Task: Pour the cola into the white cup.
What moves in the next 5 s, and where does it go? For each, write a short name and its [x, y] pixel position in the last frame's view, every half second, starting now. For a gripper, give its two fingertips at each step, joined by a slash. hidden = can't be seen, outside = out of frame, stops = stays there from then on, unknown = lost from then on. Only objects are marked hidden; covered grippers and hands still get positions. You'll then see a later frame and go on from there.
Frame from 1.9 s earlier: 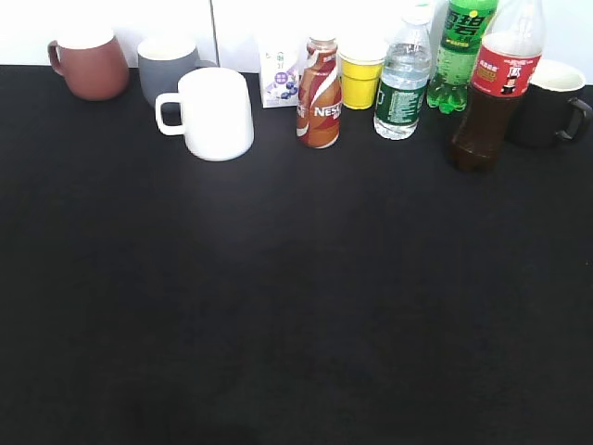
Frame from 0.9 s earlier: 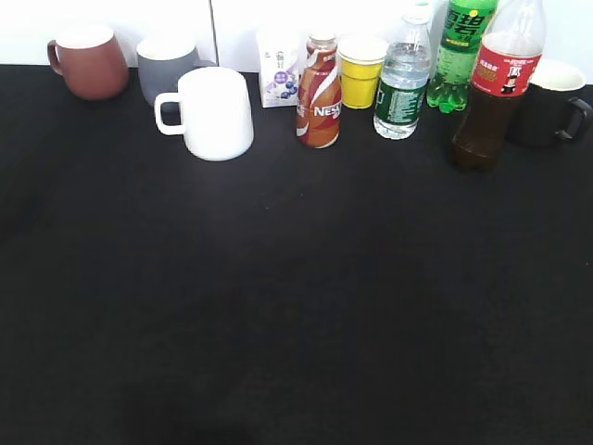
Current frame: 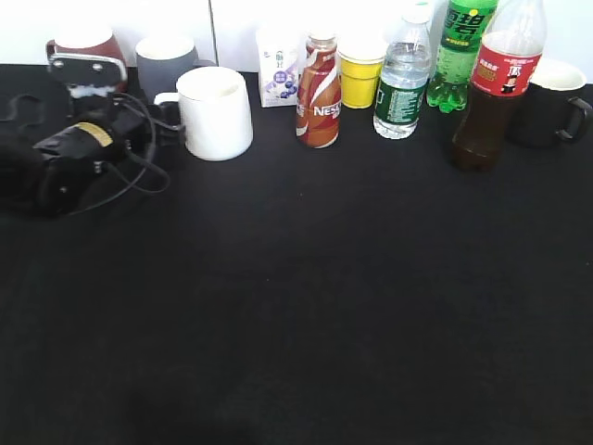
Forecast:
white mug: [213, 113] [197, 121] [164, 123] [169, 134] [169, 134] [171, 138] [178, 147] [195, 165] [211, 183] [218, 198] [217, 201]
cola bottle with red label: [498, 80] [498, 80] [498, 80] [499, 80] [499, 80] [499, 61] [479, 48] [418, 58] [357, 68] [326, 78] [327, 78]
robot's left gripper: [150, 110]/[174, 111] [161, 108]/[163, 108] [116, 92]/[118, 93] [127, 97]/[130, 98] [127, 97]/[130, 98] [128, 97]/[130, 98] [150, 104]/[152, 106] [190, 123]/[192, 124] [200, 133]/[202, 135] [196, 145]/[198, 146] [196, 147]/[198, 148]
robot's right gripper: outside outside outside [510, 149]/[565, 145] [463, 101]/[516, 101] [455, 100]/[488, 99] [433, 36]/[467, 19] [330, 62]/[356, 23] [353, 53]/[367, 9] [358, 51]/[364, 10] [359, 48]/[365, 7]

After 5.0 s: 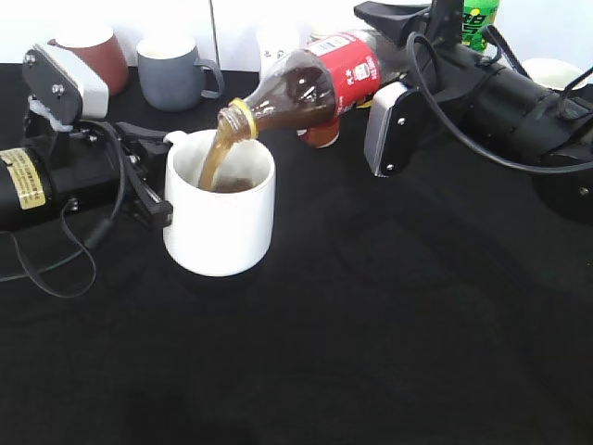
white mug: [217, 201] [218, 186] [216, 172] [196, 128] [213, 117] stops
cola bottle with red label: [327, 78] [336, 64] [375, 32] [398, 21] [405, 22] [432, 39] [464, 60] [486, 74] stops
robot's left gripper: [196, 147]/[198, 148] [197, 132]/[199, 133] [193, 119]/[195, 120] [137, 102]/[140, 102] [181, 96]/[184, 96] [134, 113]/[152, 117] [56, 64]/[79, 70] [56, 66]/[78, 72] outside/[1, 203] outside outside
robot's right gripper: [359, 48]/[365, 7] [359, 49]/[368, 8] [344, 42]/[374, 14] [344, 31]/[374, 22] [352, 35]/[382, 28] [408, 18]/[440, 13] [464, 75]/[494, 73] [452, 107]/[498, 106] [533, 212]/[588, 209] outside outside

